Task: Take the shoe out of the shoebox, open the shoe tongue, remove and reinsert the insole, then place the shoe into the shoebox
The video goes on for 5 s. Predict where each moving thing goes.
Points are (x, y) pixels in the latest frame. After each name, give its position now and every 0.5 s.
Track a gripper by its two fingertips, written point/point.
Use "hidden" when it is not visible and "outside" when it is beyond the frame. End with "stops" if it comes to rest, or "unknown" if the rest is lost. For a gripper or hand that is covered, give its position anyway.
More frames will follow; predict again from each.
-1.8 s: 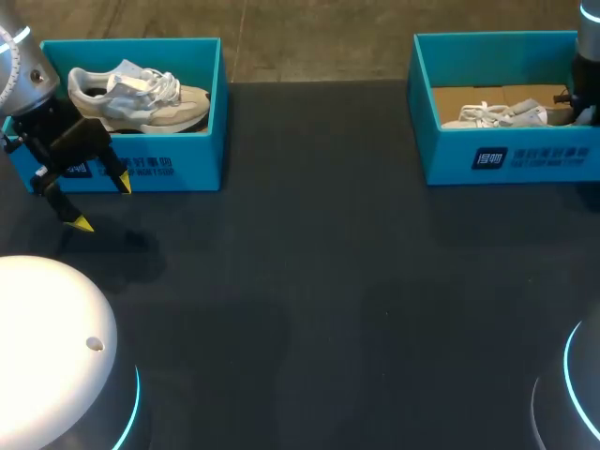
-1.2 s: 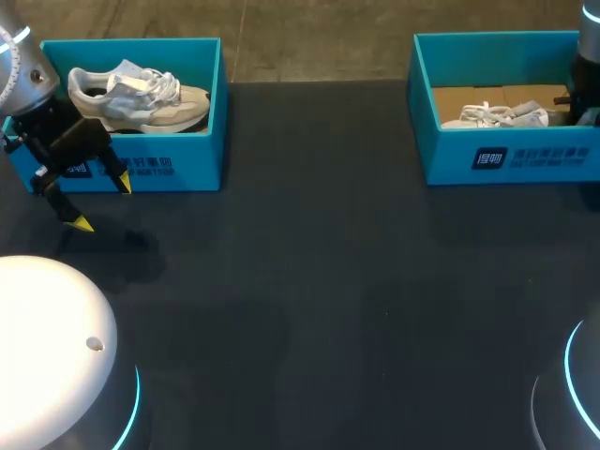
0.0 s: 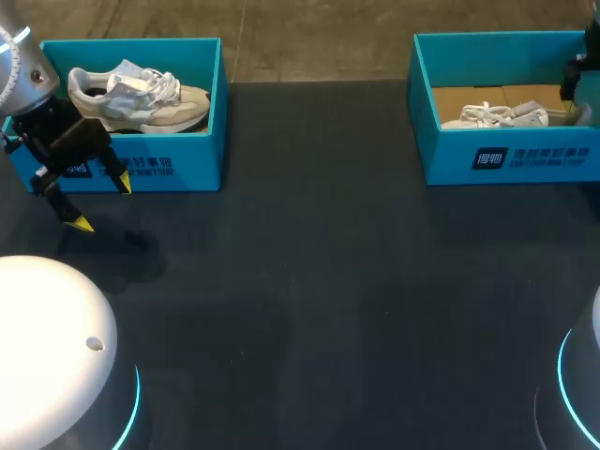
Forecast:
robot's left gripper: (124, 194)/(91, 228) (124, 194)/(91, 228) (124, 194)/(91, 228) (124, 194)/(91, 228) (124, 194)/(91, 228) (123, 190)/(89, 225) (84, 143)/(36, 171) (58, 106)/(8, 126) (56, 100)/(6, 116) (55, 95)/(7, 100) (58, 86)/(12, 85)
robot's right gripper: (570, 110)/outside (567, 91)/outside (567, 105)/outside (542, 137)/(594, 145) (537, 126)/(590, 132) (539, 118)/(593, 125) stops

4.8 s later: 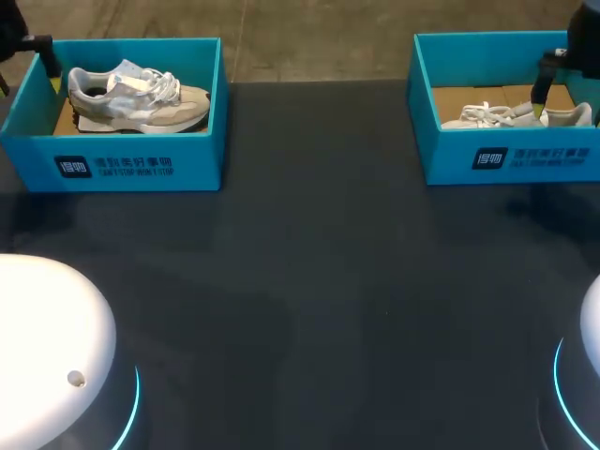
white and beige sneaker: (139, 101) (139, 101) (139, 101) (139, 101) (139, 101) (139, 101) (138, 100) (137, 96) (129, 89) (120, 73) (113, 56)
robot's left gripper: (55, 89)/(8, 93) (66, 84)/(21, 80) (79, 75)/(36, 74) (90, 76)/(49, 77) (95, 86)/(55, 86) (97, 96)/(58, 95) (93, 104)/(66, 103) (81, 106)/(73, 105) (69, 97)/(61, 97) (61, 80)/(53, 80) (50, 56)/(41, 56)

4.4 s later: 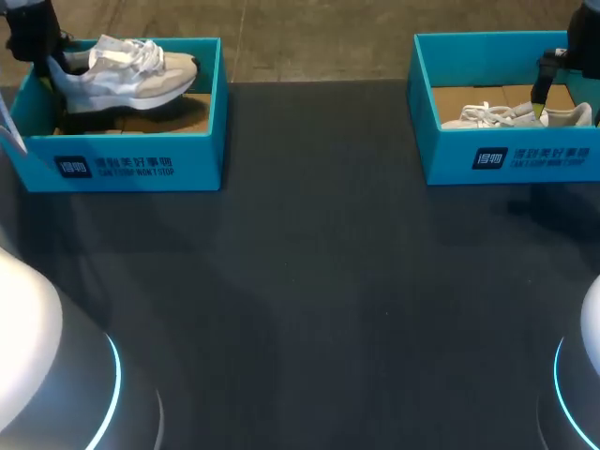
white and beige sneaker: (122, 76) (115, 60) (107, 43) (106, 38) (132, 76) (171, 130) (197, 171) (220, 208) (246, 247) (279, 275) (305, 288)
robot's left gripper: (62, 85)/(54, 85) (54, 60)/(46, 60) (40, 45)/(30, 45) (33, 38)/(23, 38) (54, 80)/(43, 80) (85, 137)/(73, 136) (113, 193)/(101, 191) (117, 199)/(105, 198) (145, 242)/(132, 241) (178, 269)/(166, 268) (220, 284)/(209, 283)

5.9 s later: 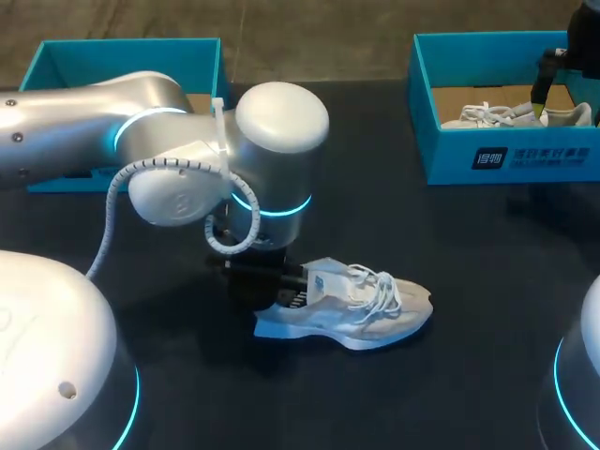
robot's left gripper: (253, 301)/(242, 300) (257, 299)/(246, 298) (260, 300)/(249, 299) (261, 301)/(251, 300) (272, 301)/(240, 298) (285, 290)/(234, 288) (272, 275)/(217, 287) (230, 267)/(176, 298) (223, 267)/(170, 300) (202, 264)/(161, 310) (183, 272)/(157, 324)

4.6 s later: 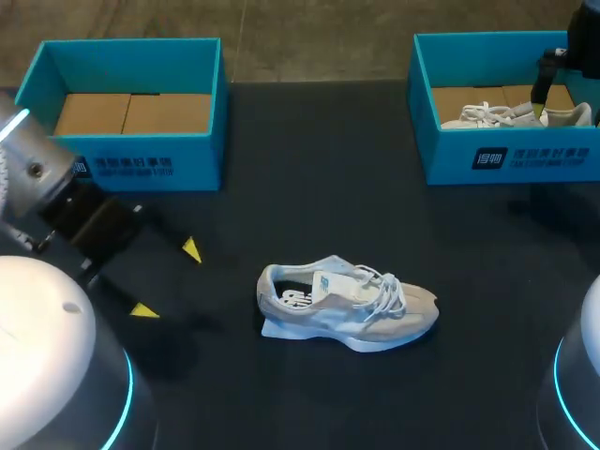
robot's left gripper: (196, 264)/(159, 312) (184, 272)/(158, 324) (183, 271)/(162, 320) (189, 283)/(175, 329) (188, 286)/(174, 332) (191, 286)/(179, 332) (182, 287)/(173, 332) (175, 297)/(169, 342) (194, 291)/(189, 335) (210, 288)/(206, 330) (217, 285)/(214, 327)
robot's right gripper: (539, 118)/(593, 125) (539, 118)/(593, 125) (535, 116)/(588, 125) (528, 116)/(580, 129) (506, 128)/(559, 143) (492, 139)/(545, 156) (493, 140)/(546, 157) (493, 140)/(546, 157) (493, 140)/(546, 157) (479, 148)/(531, 165) (463, 161)/(517, 178)

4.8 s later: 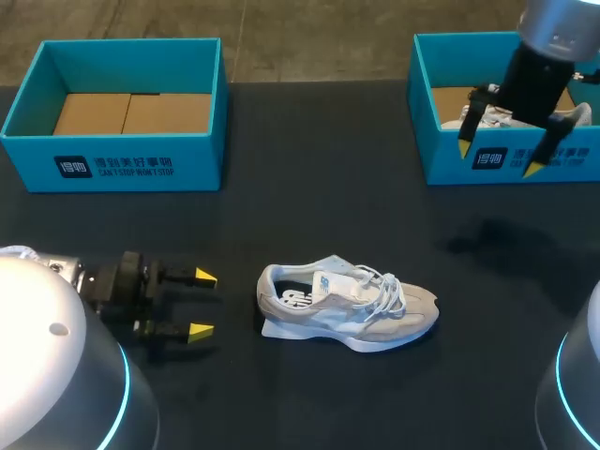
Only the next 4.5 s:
robot's left gripper: (215, 286)/(212, 327) (218, 284)/(214, 326) (224, 284)/(223, 326) (235, 279)/(233, 319) (241, 280)/(239, 320) (250, 280)/(247, 321) (262, 280)/(259, 322) (273, 280)/(270, 322) (287, 282)/(285, 323) (295, 285)/(293, 326)
robot's right gripper: (466, 157)/(520, 174) (466, 163)/(519, 181) (466, 163)/(519, 181) (437, 188)/(491, 202) (419, 206)/(474, 215) (414, 219)/(469, 226) stops

